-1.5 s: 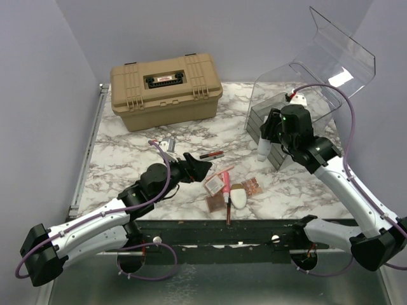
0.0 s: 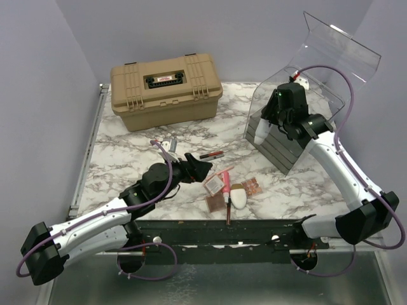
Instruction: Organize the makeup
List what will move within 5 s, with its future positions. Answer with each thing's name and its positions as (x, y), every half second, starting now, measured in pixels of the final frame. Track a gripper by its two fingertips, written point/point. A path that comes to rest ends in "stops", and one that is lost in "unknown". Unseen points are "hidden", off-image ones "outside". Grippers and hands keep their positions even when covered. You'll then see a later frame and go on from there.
white bottle: (265, 127) (268, 122) (271, 117) (272, 114) stops
robot's left gripper: (196, 163)/(211, 164) (195, 164)/(211, 166) (196, 166)/(213, 167) (196, 166)/(213, 168) (196, 166)/(213, 168) (196, 168)/(213, 170) (196, 175)/(214, 177) (186, 175)/(205, 173) (179, 175)/(197, 171) stops
robot's right gripper: (266, 110)/(276, 114) (277, 100)/(286, 105) (279, 101)/(286, 107) (275, 102)/(284, 110) (274, 102)/(283, 110) (262, 98)/(277, 103) (241, 133)/(253, 132) (229, 168)/(241, 164) (224, 179)/(235, 177) (223, 179)/(233, 178) (223, 181)/(232, 180)

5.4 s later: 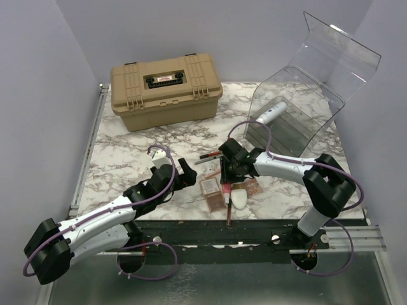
pink bottle with white cap: (226, 187) (225, 184) (233, 161) (266, 130) (272, 121) (271, 119) (276, 124) (279, 125) (279, 125) (279, 125) (276, 123)
robot's right gripper: (222, 182)/(230, 182) (221, 177)/(227, 177) (230, 150)/(237, 150) (267, 116)/(274, 119) (279, 108)/(286, 111) (278, 107)/(284, 112) (285, 117)/(290, 122) (291, 117)/(296, 122) (284, 121)/(289, 125) (282, 120)/(287, 125) (276, 114)/(287, 122)

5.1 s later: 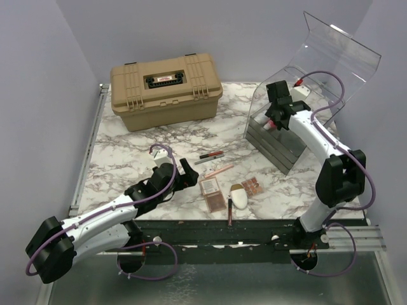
robot's right gripper: (275, 115)/(286, 122) (263, 114)/(277, 118) (242, 146)/(255, 143) (229, 192)/(243, 186) (230, 192)/(246, 187) (230, 195)/(245, 190) (231, 196)/(246, 192) (229, 194)/(244, 189) (229, 195)/(243, 191) (229, 196)/(243, 192) (226, 181)/(240, 178)

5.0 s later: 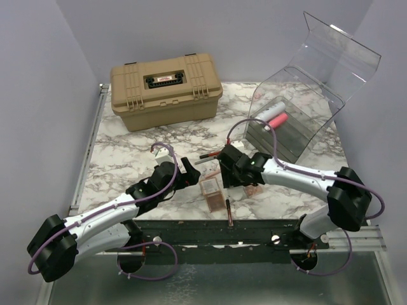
white oval tube with tan cap: hidden hidden (269, 128) hidden hidden hidden (283, 134) (283, 134) (283, 134) (283, 134) hidden
robot's right gripper: (226, 183)/(240, 180) (234, 147)/(249, 145) (264, 118)/(279, 120) (275, 112)/(290, 116) (281, 114)/(294, 121) (283, 124)/(295, 131) (283, 125)/(295, 133) (280, 119)/(295, 128) (264, 109)/(282, 115) (256, 118)/(274, 121) (244, 121)/(263, 120)

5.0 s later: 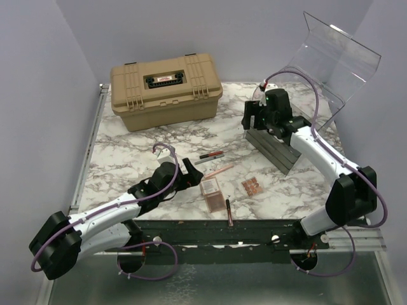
clear makeup organizer with hinged lid: (308, 98) (303, 99) (298, 99) stops
robot's left gripper: (185, 179)/(202, 174) (185, 179)/(202, 175) (186, 179)/(203, 174) (186, 178)/(203, 174) (188, 177)/(205, 173) (193, 175)/(209, 172) (207, 166)/(223, 165) (213, 164)/(228, 164) (217, 164)/(231, 163) stops
robot's right gripper: (243, 122)/(261, 120) (236, 129)/(251, 126) (232, 132)/(247, 127) (235, 117)/(253, 111) (236, 116)/(254, 110) (244, 101)/(264, 93) (252, 130)/(270, 121) (279, 128)/(299, 127) (308, 122)/(331, 128) (324, 112)/(353, 125) (313, 105)/(341, 114)

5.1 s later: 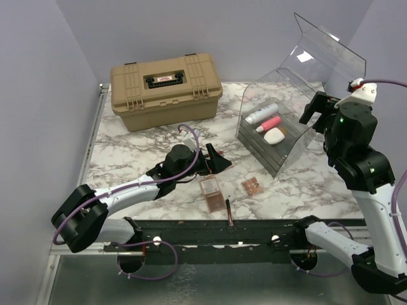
clear makeup organizer with hinged lid: (298, 99) (298, 99) (298, 99) (298, 99) (298, 99) (297, 100) (295, 103) (289, 110) (284, 117) stops
robot's left gripper: (217, 164)/(231, 163) (217, 163)/(231, 163) (222, 157)/(236, 158) (254, 138)/(267, 142) (263, 141)/(276, 146) (270, 138)/(282, 143) (269, 139)/(282, 145) (268, 139)/(281, 146) (262, 139)/(276, 146) (255, 145)/(269, 152) (243, 150)/(258, 155)
robot's right gripper: (308, 105)/(337, 113) (322, 106)/(349, 115) (327, 98)/(350, 111) (325, 92)/(342, 104) (319, 94)/(335, 102) (317, 98)/(334, 104) (315, 100)/(332, 104) (311, 105)/(328, 107) (307, 121)/(321, 130) (300, 133)/(312, 142) (297, 129)/(307, 135)

